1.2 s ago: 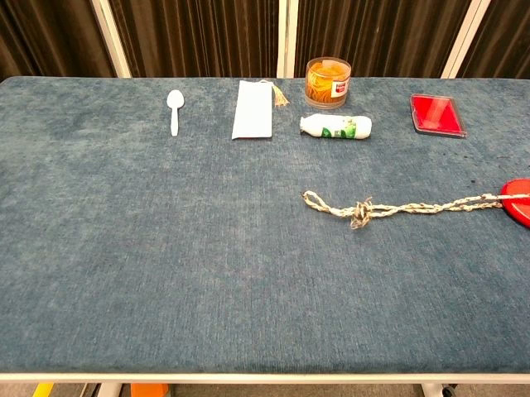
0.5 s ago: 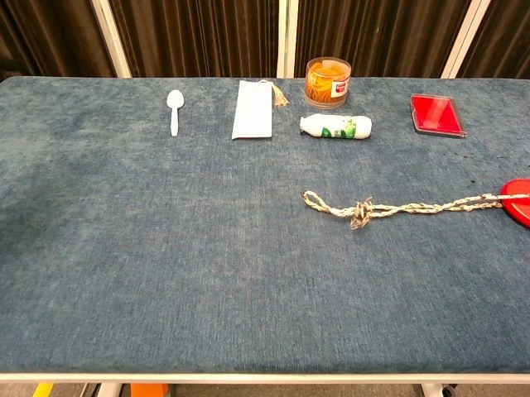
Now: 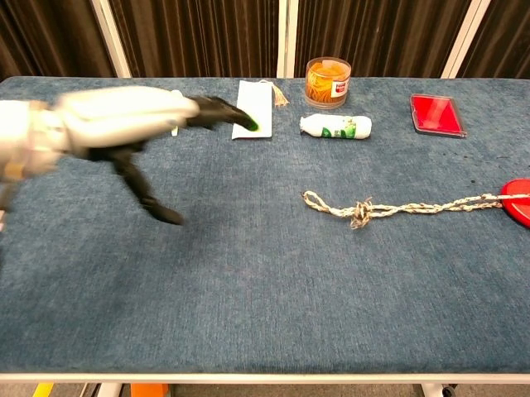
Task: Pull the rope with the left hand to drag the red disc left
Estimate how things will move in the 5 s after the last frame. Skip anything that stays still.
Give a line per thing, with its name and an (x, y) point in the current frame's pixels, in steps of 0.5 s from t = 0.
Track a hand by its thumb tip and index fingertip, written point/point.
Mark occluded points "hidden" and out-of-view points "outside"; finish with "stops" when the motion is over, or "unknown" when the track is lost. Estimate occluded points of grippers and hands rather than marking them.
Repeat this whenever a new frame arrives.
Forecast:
red disc: (520, 202) (520, 202) (520, 202) (520, 202) (518, 202) (517, 202) (514, 203) (489, 211) (237, 182) (102, 168) (46, 164)
knotted beige rope: (402, 208) (402, 208) (402, 209) (402, 210) (399, 212) (400, 212) (394, 214) (355, 205) (124, 125) (41, 133) (16, 139)
five-fingered robot hand: (182, 222)/(257, 128) (246, 242)/(324, 168) (265, 250)/(344, 183) (266, 254)/(342, 191) (273, 251)/(342, 196) (279, 251)/(346, 195) (280, 252)/(335, 210) (251, 220)/(274, 195) outside outside outside

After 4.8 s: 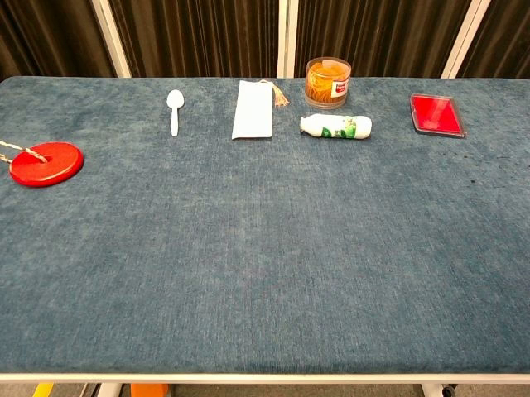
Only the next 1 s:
knotted beige rope: (18, 151) (12, 120) (66, 201)

